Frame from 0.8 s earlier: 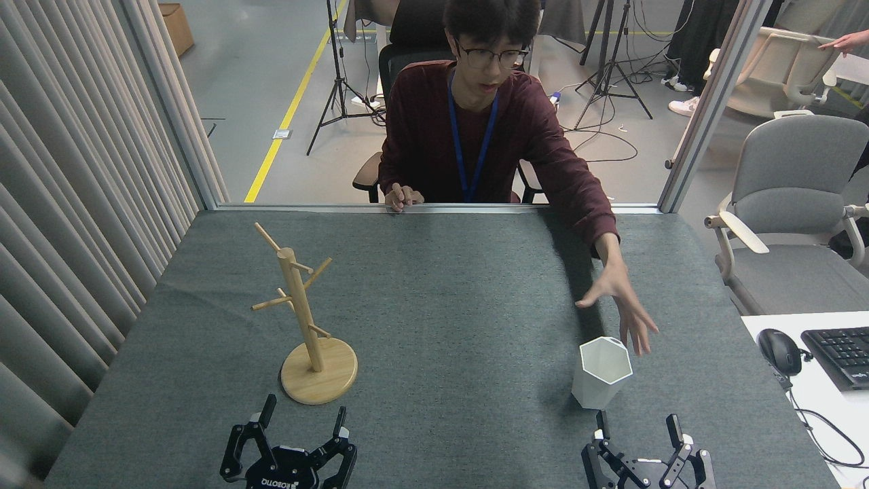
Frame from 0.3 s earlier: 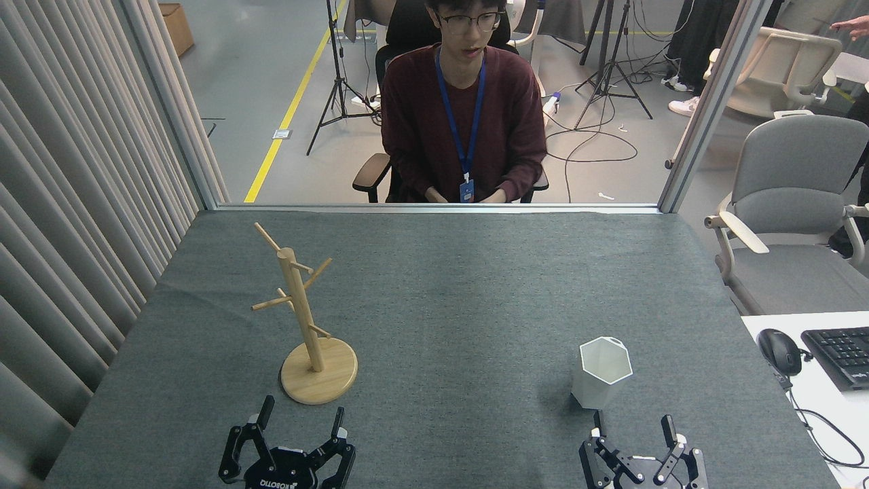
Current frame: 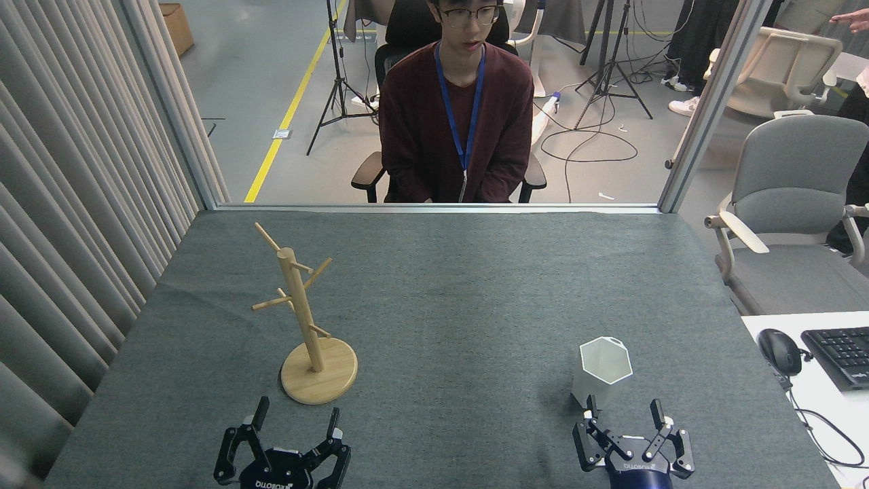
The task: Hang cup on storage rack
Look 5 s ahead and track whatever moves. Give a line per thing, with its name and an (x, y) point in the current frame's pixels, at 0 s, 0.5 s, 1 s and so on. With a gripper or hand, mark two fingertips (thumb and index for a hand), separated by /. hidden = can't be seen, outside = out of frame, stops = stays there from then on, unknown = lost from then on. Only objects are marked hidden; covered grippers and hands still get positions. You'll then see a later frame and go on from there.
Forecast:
white hexagonal cup: (600, 374) (600, 374) (602, 371) (598, 369) (595, 364) (600, 353) (524, 349) (453, 380) (418, 406) (409, 413) (407, 411)
bystander's hand: (851, 27)/(832, 18) (845, 31)/(826, 26) (855, 30)/(839, 22) (851, 32)/(834, 25) (847, 34)/(830, 27) (849, 30)/(832, 25) (846, 30)/(829, 26) (841, 72)/(830, 75) (851, 84)/(844, 94) outside outside
robot's left gripper: (269, 397)/(334, 406) (269, 398)/(333, 406) (269, 397)/(333, 405) (269, 396)/(333, 405) (269, 397)/(333, 406) (277, 390)/(343, 402) (374, 420)/(430, 452) (382, 413)/(437, 447) (381, 411)/(437, 445) (396, 403)/(430, 423) (395, 400)/(430, 420)
robot's right gripper: (651, 400)/(592, 397) (644, 378)/(588, 376) (638, 367)/(583, 365) (625, 365)/(572, 363) (609, 349)/(574, 348) (615, 343)/(579, 343) (540, 338)/(500, 346) (458, 374)/(416, 390) (427, 399)/(384, 419) (426, 409)/(383, 430) (443, 409)/(375, 441)

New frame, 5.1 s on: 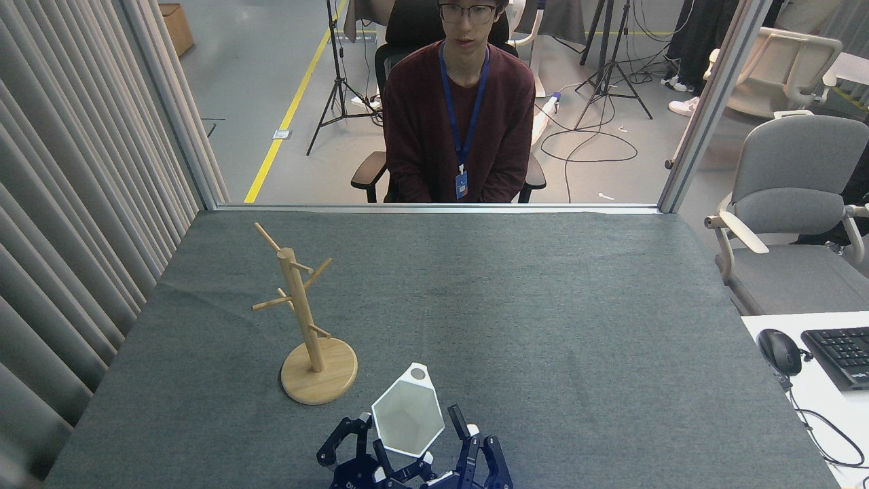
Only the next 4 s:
white hexagonal cup: (406, 410) (401, 409) (319, 373) (237, 347) (257, 337) (270, 332) (282, 333) stops
bystander's hand: outside outside (819, 106)/(816, 115) (807, 122)/(801, 138) (807, 125)/(800, 143) outside outside (807, 249)/(806, 259) (762, 333)/(778, 340)
robot's left gripper: (395, 400)/(430, 421) (388, 399)/(424, 418) (295, 368)/(336, 374) (206, 344)/(246, 344) (228, 333)/(265, 336) (226, 339)/(285, 343) (236, 362)/(295, 368) (231, 402)/(295, 408) (248, 403)/(312, 413)
robot's right gripper: (445, 406)/(377, 438) (584, 385)/(523, 379) (607, 417)/(545, 419) (607, 412)/(545, 415) (608, 413)/(546, 416) (609, 413)/(546, 415) (609, 412)/(547, 415) (614, 413)/(552, 416) (643, 419)/(581, 418)

